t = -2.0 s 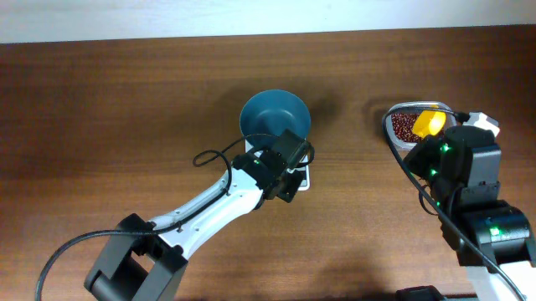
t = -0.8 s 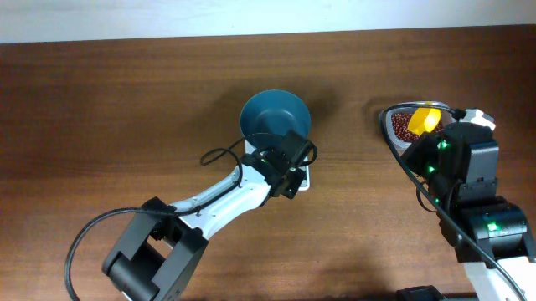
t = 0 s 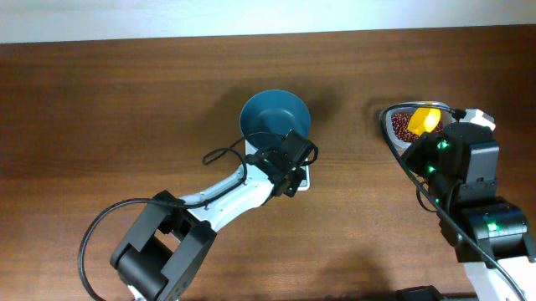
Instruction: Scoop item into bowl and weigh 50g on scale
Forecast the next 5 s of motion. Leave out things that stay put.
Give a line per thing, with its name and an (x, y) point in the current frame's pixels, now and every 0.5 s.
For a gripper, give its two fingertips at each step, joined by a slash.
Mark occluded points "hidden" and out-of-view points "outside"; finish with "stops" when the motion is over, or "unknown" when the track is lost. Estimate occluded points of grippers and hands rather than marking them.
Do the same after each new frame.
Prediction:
robot's left gripper: (285, 171)/(285, 171) (286, 171)/(286, 171) (286, 173)/(286, 173) (287, 171)/(287, 171) (287, 172)/(287, 172) (286, 172)/(286, 172) (286, 172)/(286, 172) (279, 173)/(279, 173) (246, 158)/(251, 161) (160, 148)/(207, 144) (183, 167)/(224, 182)

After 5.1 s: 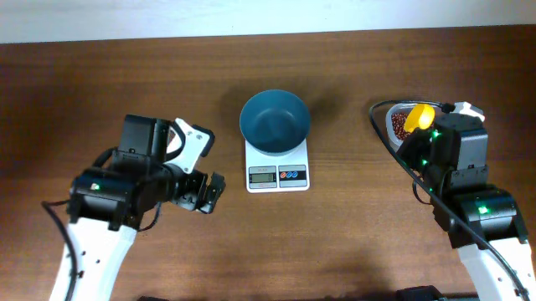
yellow measuring scoop: (420, 122) (417, 124) (413, 126) (416, 134) (427, 153) (434, 148) (442, 137) (447, 127) (443, 128) (439, 129) (434, 131)
robot's left gripper: (183, 169)/(224, 186) (172, 173)/(212, 201) (180, 165)/(215, 199) (184, 165)/(218, 199) stops
robot's right gripper: (419, 135)/(420, 135) (416, 138)/(416, 138) (415, 140)/(415, 140) (407, 147)/(407, 147) (432, 161)/(432, 162) (441, 148)/(441, 148) (453, 121)/(454, 121) (450, 120)/(450, 120) (446, 121)/(447, 121) (441, 122)/(441, 122) (430, 125)/(430, 125)

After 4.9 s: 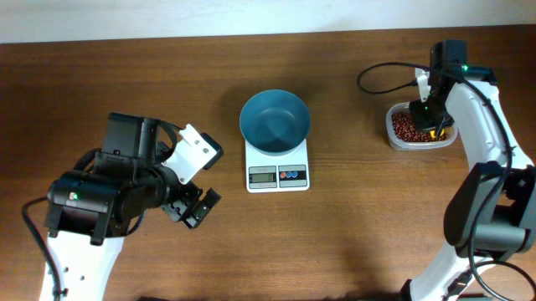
yellow measuring scoop: (436, 130) (430, 131) (429, 131) (427, 131) (425, 131) (423, 131) (422, 131) (423, 131) (424, 130) (427, 128) (431, 127)
robot's right gripper: (431, 124)/(432, 124) (428, 130)/(428, 130) (426, 134)/(426, 135) (428, 134)/(428, 134) (426, 131)/(426, 131) (422, 139)/(422, 140) (426, 142)/(426, 142) (431, 141)/(432, 141) (433, 139)/(433, 139) (440, 139)/(440, 139) (447, 138)/(448, 138)

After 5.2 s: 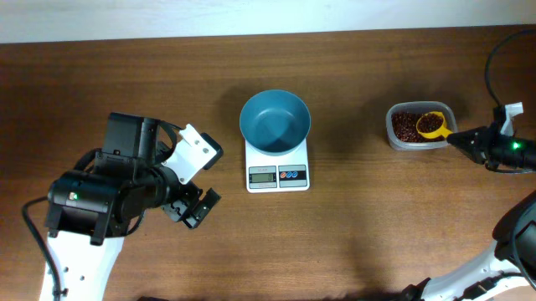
yellow measuring scoop: (434, 126) (430, 124) (434, 118) (435, 114) (420, 110) (384, 104) (345, 105) (318, 109) (304, 111) (294, 112) (292, 112)
robot's right gripper: (448, 138)/(448, 138) (445, 136)/(445, 137) (452, 135)/(452, 135) (453, 130)/(453, 130) (449, 130)/(449, 130) (407, 119)/(407, 119) (366, 118)/(366, 118) (345, 120)/(345, 120) (327, 117)/(327, 117) (316, 120)/(316, 120) (309, 125)/(309, 125)

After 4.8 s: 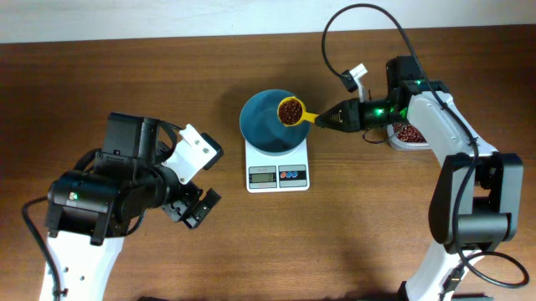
robot's right gripper: (316, 121)/(316, 121) (308, 120)/(308, 120) (317, 116)/(317, 116) (308, 125)/(308, 125) (308, 121)/(309, 121) (308, 122)/(308, 122) (304, 123)/(305, 123) stops

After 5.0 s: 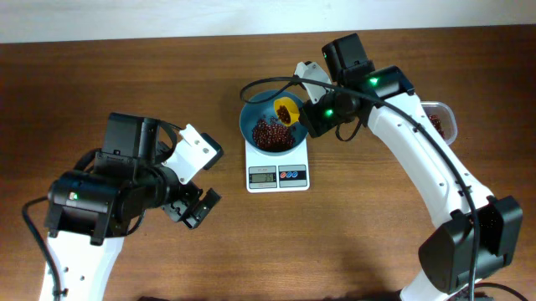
yellow measuring scoop: (289, 112) (291, 111) (290, 110) (290, 110) (290, 110) (288, 109) (287, 107) (287, 106) (287, 105) (282, 103) (287, 99)

